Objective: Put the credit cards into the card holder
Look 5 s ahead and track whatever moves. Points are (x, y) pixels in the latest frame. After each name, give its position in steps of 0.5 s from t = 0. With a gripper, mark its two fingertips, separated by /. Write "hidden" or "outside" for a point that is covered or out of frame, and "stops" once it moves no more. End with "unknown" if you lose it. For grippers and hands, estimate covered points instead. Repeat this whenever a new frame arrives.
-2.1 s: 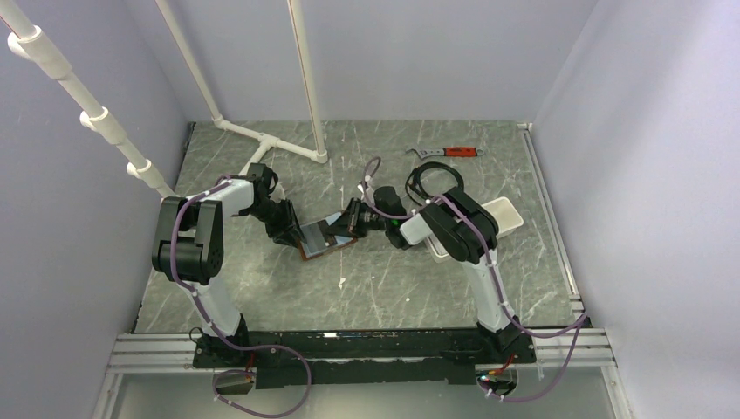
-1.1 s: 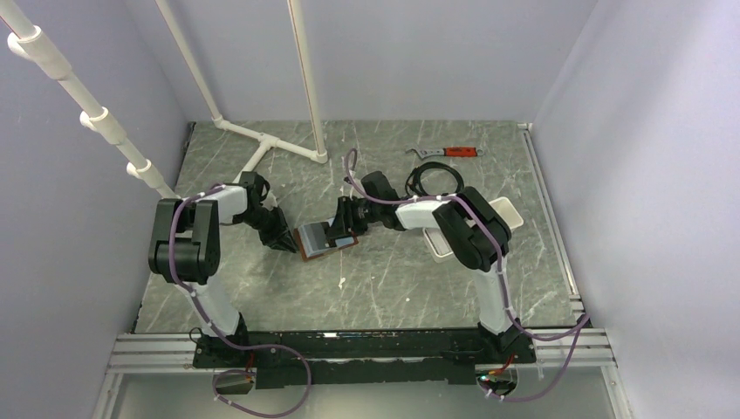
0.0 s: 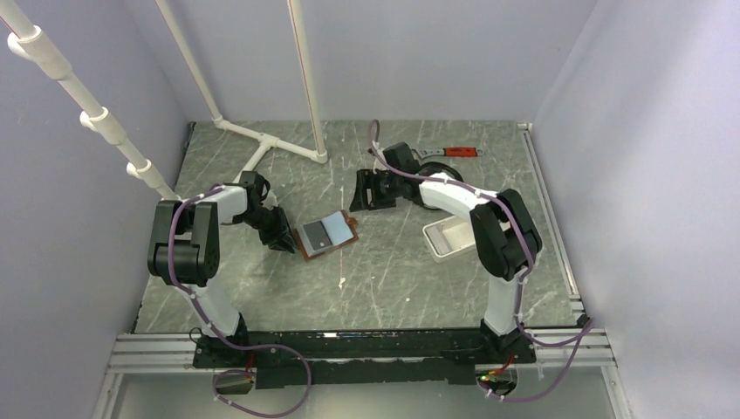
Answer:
robot's left gripper: (295, 251)/(299, 248) (289, 254)/(301, 239) (305, 238)/(314, 219) (309, 210)/(322, 192) (289, 250)/(309, 230) (285, 249)/(305, 229) (301, 228)/(314, 214) (322, 226)/(332, 212) (320, 226)/(325, 220) (317, 231)/(318, 231) (318, 232)/(318, 231)
robot's right gripper: (350, 210)/(367, 209) (342, 226)/(357, 222) (342, 221)/(353, 220) (336, 228)/(345, 228) (338, 228)/(346, 228) (338, 228)/(345, 228) (335, 226)/(342, 226) (334, 226)/(344, 227) (343, 228)/(350, 227) (346, 220)/(350, 220) (346, 221)/(349, 221)

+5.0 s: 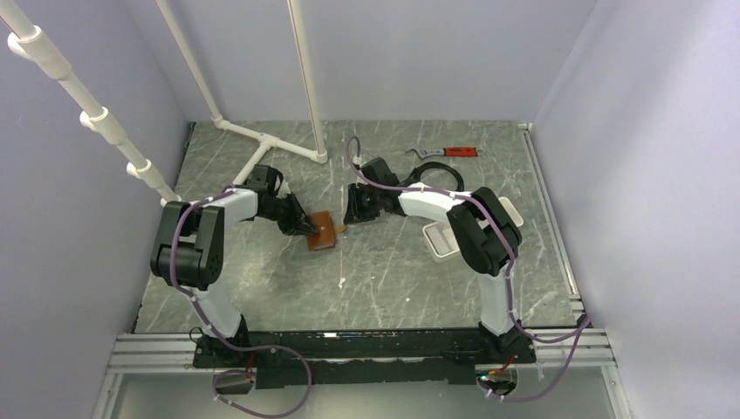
robot's right gripper: (346, 221)/(349, 221) (335, 219)/(336, 219) (328, 222)/(328, 222) (326, 223)/(326, 223) (323, 223)/(323, 223) (322, 223)/(324, 223) (318, 225)/(324, 223) (319, 225)/(326, 221) (331, 225)/(345, 220) (323, 223)/(333, 218) (324, 227)/(330, 224)

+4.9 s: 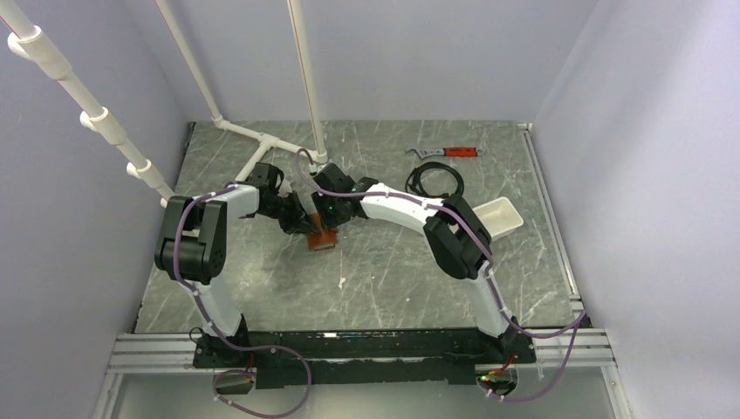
robot's left gripper: (319, 231)/(319, 231) (319, 231)/(319, 231) (319, 231)/(319, 231) (318, 232)/(319, 231) (313, 231)/(313, 231) (313, 231)/(313, 231) (313, 231)/(313, 231) (305, 231)/(314, 223) stops
robot's right gripper: (324, 227)/(330, 224) (328, 223)/(328, 223) (338, 219)/(338, 219) (327, 221)/(327, 221) (324, 223)/(324, 223) (321, 223)/(321, 223) (317, 225)/(317, 225) (314, 219)/(320, 218) (312, 220)/(322, 216) (323, 224)/(331, 220) (322, 227)/(329, 223)

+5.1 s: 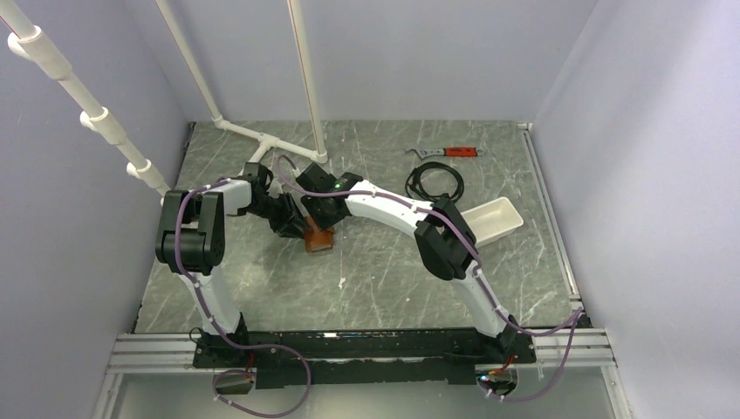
robot's right gripper: (323, 228)/(329, 224) (325, 228)/(331, 225) (328, 226)/(328, 226) (340, 225)/(340, 225) (333, 227)/(333, 227) (330, 229)/(331, 229) (328, 232)/(328, 232) (327, 233)/(327, 233) stops

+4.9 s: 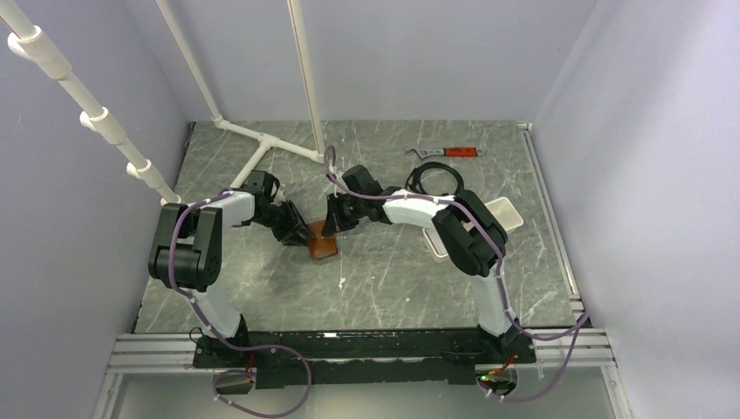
brown leather card holder: (321, 240) (321, 240) (321, 240) (321, 240) (321, 240) (321, 241) (321, 241) (321, 241) (321, 242) (320, 248) (320, 256)
robot's right gripper: (323, 235)/(323, 235) (323, 236)/(323, 236) (322, 236)/(322, 236) (323, 239)/(323, 239) (324, 238)/(324, 238) (324, 239)/(324, 239) (323, 240)/(323, 240) (325, 245)/(325, 244) (324, 245)/(324, 245) (321, 245)/(322, 244) (326, 255)/(326, 255)

